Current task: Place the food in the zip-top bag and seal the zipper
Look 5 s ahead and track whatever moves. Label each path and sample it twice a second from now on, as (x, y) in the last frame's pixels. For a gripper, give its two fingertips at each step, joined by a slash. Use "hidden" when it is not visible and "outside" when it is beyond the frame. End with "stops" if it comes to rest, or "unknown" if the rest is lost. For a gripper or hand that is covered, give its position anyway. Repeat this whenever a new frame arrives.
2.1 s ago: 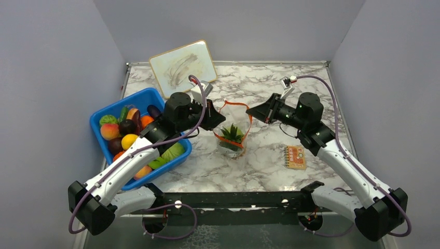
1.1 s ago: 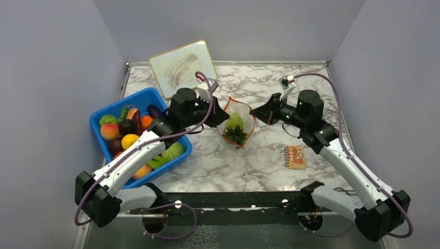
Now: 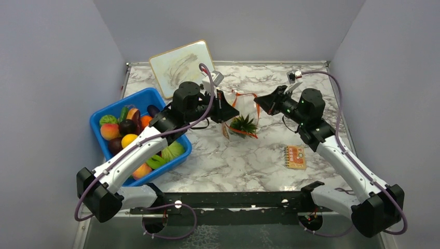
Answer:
clear zip-top bag with orange zipper: (240, 116) (237, 123) (236, 128) (237, 131) (239, 134) (242, 136) stops
toy pineapple: (241, 127) (238, 133) (237, 138) (238, 141) (241, 143) (244, 145) (246, 145) stops
light green round vegetable: hidden (232, 126) (239, 128) (242, 129) stops
yellow pear: (131, 142) (131, 142) (131, 142) hidden hidden hidden hidden hidden hidden hidden (146, 131)
robot's left gripper: (238, 111)/(239, 111) (231, 106)/(231, 106) (224, 107)/(227, 108) (211, 101)/(222, 104) (173, 105)/(186, 104) (143, 120)/(162, 111) (126, 132)/(143, 118) (121, 142)/(137, 127) (121, 149)/(135, 134) (123, 144)/(134, 132) (133, 132)/(146, 122)
robot's right gripper: (255, 99)/(255, 99) (252, 110)/(252, 110) (251, 113)/(251, 113) stops

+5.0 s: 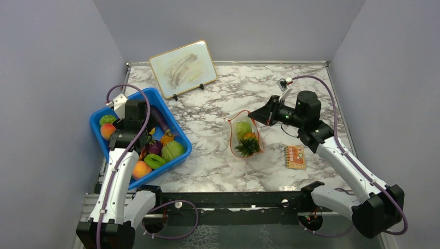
toy pineapple: (248, 144) (246, 142) (245, 142) (243, 142) (240, 142) (238, 141) (240, 144) (242, 146) stops
yellow pear: (146, 131) (184, 117) (214, 122) (232, 128) (236, 123) (232, 125) (236, 127) stops
robot's left gripper: (135, 131)/(149, 121) (175, 116)/(187, 112) (208, 115)/(216, 119) (228, 128)/(236, 131) (227, 116)/(239, 118) (220, 119)/(234, 122) (220, 116)/(237, 119) (220, 113)/(238, 118) (201, 109)/(219, 114) (162, 109)/(184, 106) (135, 116)/(154, 106)

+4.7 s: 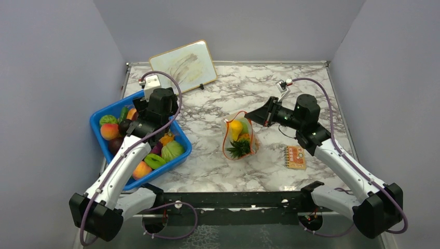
dark purple plum: (127, 127) hidden hidden hidden hidden hidden hidden (193, 107) (203, 115) (225, 128) (234, 131)
robot's left gripper: (148, 109)/(170, 103) (129, 121)/(147, 110) (121, 127)/(136, 113) (120, 131)/(135, 118) (121, 131)/(131, 121) (125, 130)/(134, 121) (135, 120)/(145, 113) (172, 106)/(183, 105) (198, 111)/(206, 116) (220, 124)/(226, 132) (232, 126)/(239, 135)

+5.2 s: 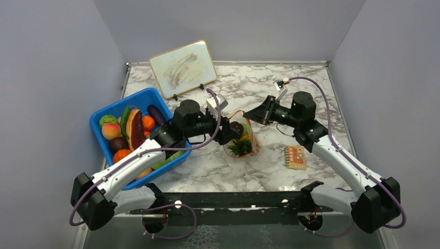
dark purple plum: (235, 130) (239, 129) (242, 129) stops
robot's left gripper: (230, 123)/(239, 134) (226, 118)/(238, 131) (207, 107)/(225, 116) (167, 101)/(189, 102) (132, 118)/(152, 109) (121, 142)/(135, 127) (114, 145)/(125, 129) (110, 149)/(119, 134) stops

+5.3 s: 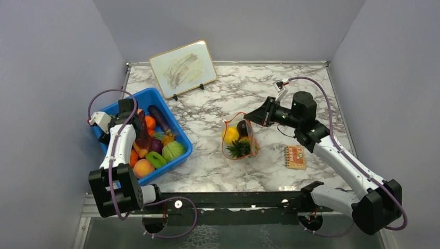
small orange pumpkin: (129, 158) (129, 158) (129, 158) (129, 158) (129, 158) (130, 158) (131, 158) (131, 158) (129, 158) (127, 149) hidden
robot's left gripper: (115, 149)/(120, 138) (119, 146)/(122, 138) (117, 150)/(123, 136) (116, 151)/(122, 138) (117, 147)/(121, 137) (115, 152)/(123, 135) (115, 154)/(123, 138) (116, 151)/(123, 138) (118, 148)/(124, 134) (128, 134)/(136, 120) (162, 119)/(172, 110)

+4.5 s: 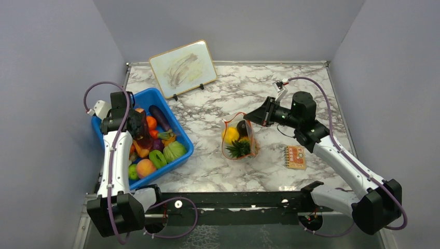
clear zip-top bag with orange zipper: (240, 137) (238, 139) (234, 135) (234, 135) (233, 136) (229, 135) (227, 135) (229, 136) (230, 137) (230, 133) (228, 127)
toy pineapple: (241, 148) (240, 150) (237, 145) (236, 146) (234, 146) (230, 145) (228, 143) (230, 145) (232, 146) (233, 143) (233, 137)
yellow pear: (232, 135) (230, 137) (228, 133) (228, 133) (227, 133) (225, 133) hidden hidden (224, 136) (220, 134) (214, 131)
dark red apple: hidden (170, 118) (201, 111) (221, 121) (227, 124) (227, 125) (227, 125) (228, 127) (230, 129) (229, 126) (228, 121)
robot's left gripper: (128, 134)/(136, 120) (163, 119)/(173, 110) (194, 108)/(203, 107) (216, 114)/(222, 117) (222, 120)/(230, 123) (221, 122)/(231, 125) (216, 118)/(232, 124) (209, 111)/(222, 120) (210, 122)/(218, 129) (220, 127)/(220, 127) (220, 119)/(220, 119)
robot's right gripper: (244, 116)/(244, 116) (240, 118)/(240, 118) (238, 113)/(238, 113) (236, 114)/(237, 114) (236, 113)/(236, 113) (235, 114)/(235, 114) (234, 114)/(235, 114) (234, 115)/(234, 115) (234, 115)/(234, 115) (234, 115)/(234, 115) (231, 104)/(232, 104)

